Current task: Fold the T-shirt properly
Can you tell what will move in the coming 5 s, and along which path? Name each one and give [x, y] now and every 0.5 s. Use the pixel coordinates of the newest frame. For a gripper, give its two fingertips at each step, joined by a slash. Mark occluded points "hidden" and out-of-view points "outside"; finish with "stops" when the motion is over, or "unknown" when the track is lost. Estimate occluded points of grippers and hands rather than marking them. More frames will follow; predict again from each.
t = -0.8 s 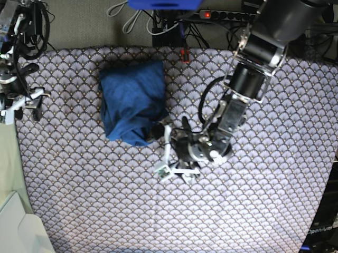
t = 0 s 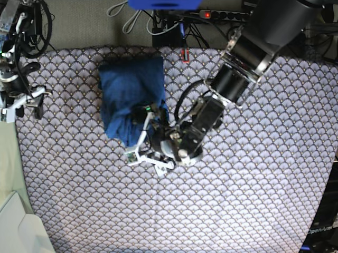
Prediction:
robot's left gripper: [148, 153]/[136, 121] [163, 165]/[150, 132] [149, 159]/[135, 126] [245, 191]/[219, 171] [320, 119]/[293, 108] [326, 119]/[298, 109] [326, 126]/[298, 116] [326, 125]/[299, 114] [325, 122]/[298, 111] [329, 120]/[301, 109] [329, 121]/[302, 110]
robot's right gripper: [41, 118]/[25, 116] [41, 118]/[26, 116] [44, 116]/[28, 115] [86, 128]/[68, 131] [139, 121]/[122, 126] [126, 97]/[111, 101] [123, 98]/[107, 102] [157, 117]/[140, 126] [168, 124]/[152, 132] [162, 134]/[147, 140] [169, 133]/[159, 139]

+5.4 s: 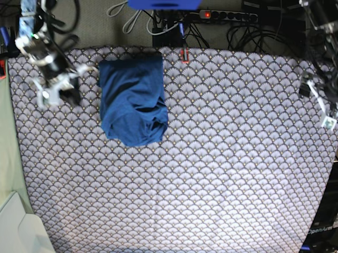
robot's left gripper: [328, 107]/[301, 95] [322, 61]/[295, 52] [287, 10]/[261, 1] outside outside [235, 13]/[210, 11] [213, 12]/[213, 12] [209, 12]/[209, 12] [207, 11]/[207, 11] [208, 12]/[208, 12] [208, 18]/[208, 18]
robot's right gripper: [81, 105]/[80, 106] [33, 54]/[32, 54] [48, 23]/[48, 23] [77, 6]/[76, 6] [89, 11]/[88, 11] [106, 21]/[105, 21] [99, 27]/[98, 27] [113, 25]/[112, 26] [112, 19]/[111, 19] [115, 10]/[115, 10] [117, 9]/[117, 9]

